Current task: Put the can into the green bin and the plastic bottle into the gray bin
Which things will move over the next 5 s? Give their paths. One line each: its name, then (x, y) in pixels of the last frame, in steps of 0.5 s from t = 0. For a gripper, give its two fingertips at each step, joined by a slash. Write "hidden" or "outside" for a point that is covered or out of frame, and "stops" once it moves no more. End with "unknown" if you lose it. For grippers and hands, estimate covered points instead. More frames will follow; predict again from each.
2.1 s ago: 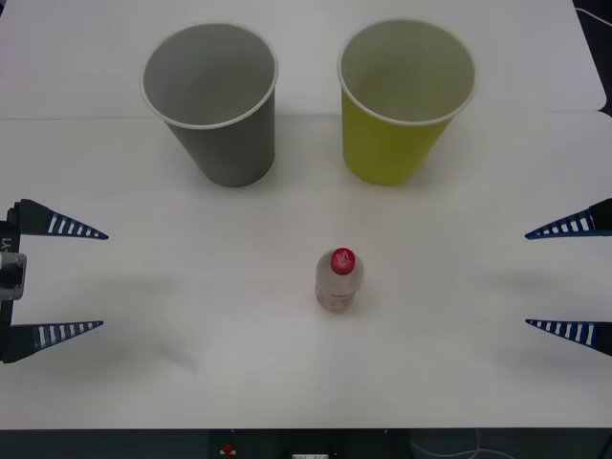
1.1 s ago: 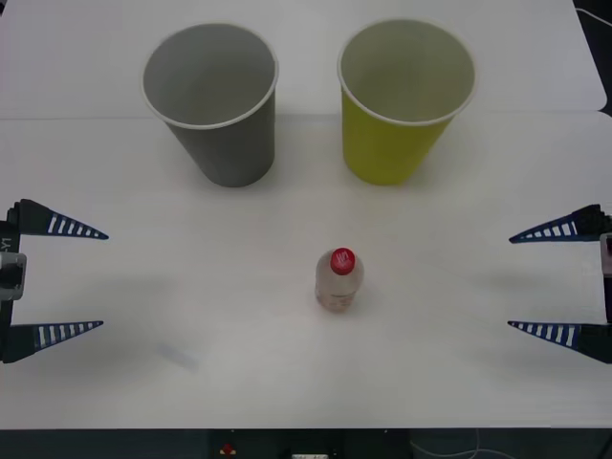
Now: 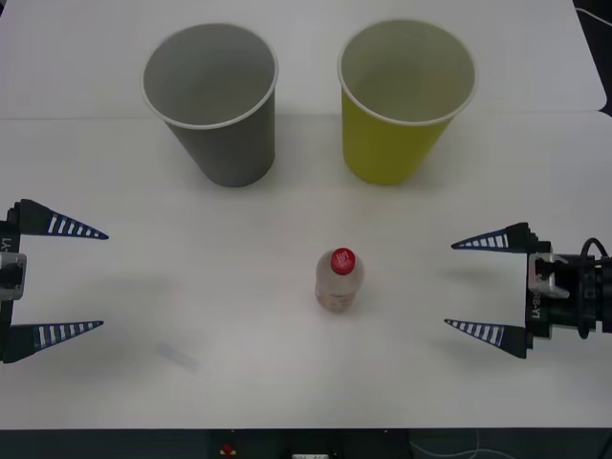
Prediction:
clear plastic bottle with red cap: (339, 280) (339, 280) (339, 280) (339, 280) (339, 280) (345, 278) (346, 273) (358, 260) (373, 227) (388, 194) (384, 156)
robot's right gripper: (449, 323)/(453, 255) (410, 324)/(418, 259) (370, 325)/(381, 262) (337, 320)/(350, 259) (322, 316)/(336, 259) (327, 294)/(330, 280) (329, 293)/(332, 279) (342, 284)/(345, 271) (362, 268)/(366, 255) (373, 237)/(379, 226) (378, 183)/(385, 171)

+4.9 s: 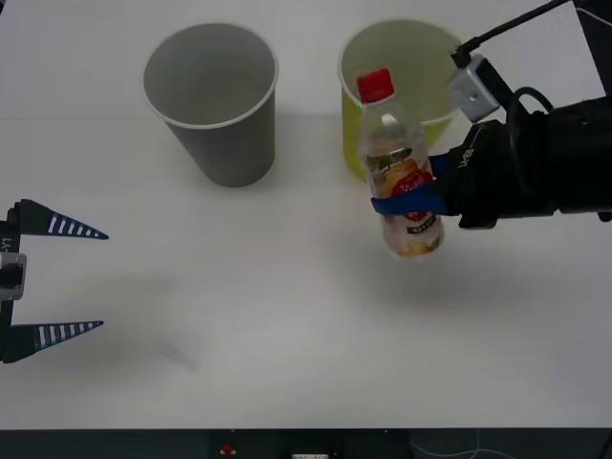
clear plastic bottle with red cap: (400, 169) (339, 119) (279, 68) (223, 24) (220, 66) (217, 108) (219, 111) stops
robot's right gripper: (380, 200)/(387, 189) (353, 129)/(360, 117) (279, 49)/(288, 39) (202, 16)/(213, 7) (183, 36)/(194, 27) (163, 56)/(209, 17) (164, 57)/(213, 15) (207, 44)/outside (295, 103)/(323, 38) (390, 188)/(409, 113) (482, 258)/(487, 176)

